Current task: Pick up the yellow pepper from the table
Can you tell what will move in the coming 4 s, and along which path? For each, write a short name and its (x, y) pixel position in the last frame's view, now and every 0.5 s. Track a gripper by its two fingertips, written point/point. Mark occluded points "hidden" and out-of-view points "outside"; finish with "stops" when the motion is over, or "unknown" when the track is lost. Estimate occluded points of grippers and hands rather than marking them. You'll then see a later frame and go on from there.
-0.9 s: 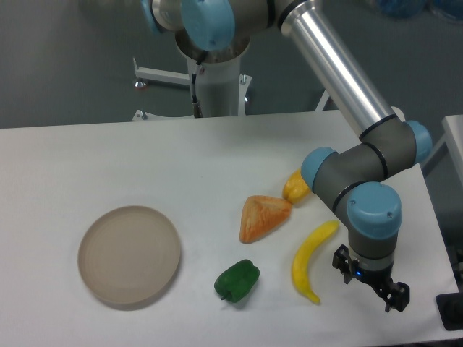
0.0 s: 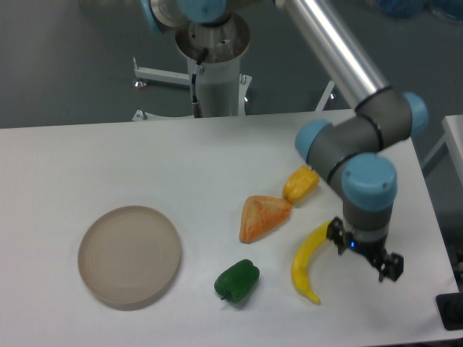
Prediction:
yellow pepper: (300, 184) (300, 184) (300, 184) (300, 184) (300, 184) (296, 185) (300, 185) (312, 195) (325, 207)
gripper: (381, 280)/(343, 255) (370, 215)/(335, 192) (341, 190)/(310, 167) (319, 185)/(290, 164) (313, 184)/(284, 163) (310, 186)/(283, 165) (305, 180)/(294, 171) (324, 190)/(313, 182) (343, 217)/(331, 208)

